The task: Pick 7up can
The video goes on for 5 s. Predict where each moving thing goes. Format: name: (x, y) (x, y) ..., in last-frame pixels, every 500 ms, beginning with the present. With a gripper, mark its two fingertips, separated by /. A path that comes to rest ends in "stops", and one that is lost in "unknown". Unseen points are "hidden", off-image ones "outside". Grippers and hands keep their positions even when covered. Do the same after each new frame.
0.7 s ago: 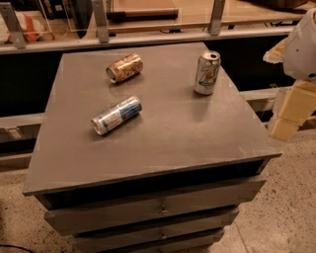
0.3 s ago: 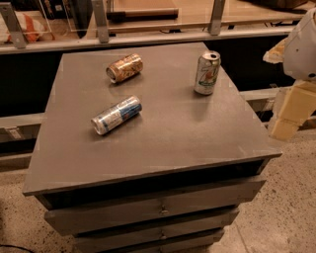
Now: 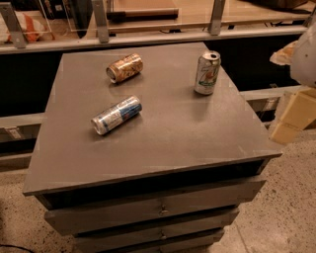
robot gripper: (274, 147)/(272, 59) (286, 179)/(305, 92) (292, 194)/(314, 113) (290, 188)/(314, 117) (283, 171)/(314, 106) (269, 168)/(314, 104) (241, 151)/(296, 92) (216, 128)/(275, 76) (214, 106)/(274, 65) (216, 100)/(277, 63) (210, 98)/(267, 64)

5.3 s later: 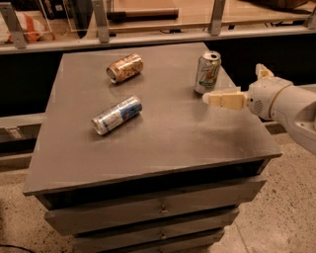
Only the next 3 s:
7up can: (207, 73) (207, 73) (207, 73) (207, 73) (201, 71) (191, 63) (178, 47)
robot gripper: (204, 98)/(259, 66) (195, 95)/(245, 64) (187, 90)/(235, 60) (183, 84)/(223, 56) (183, 74)/(208, 52) (178, 61)/(195, 44) (165, 44)/(185, 27)

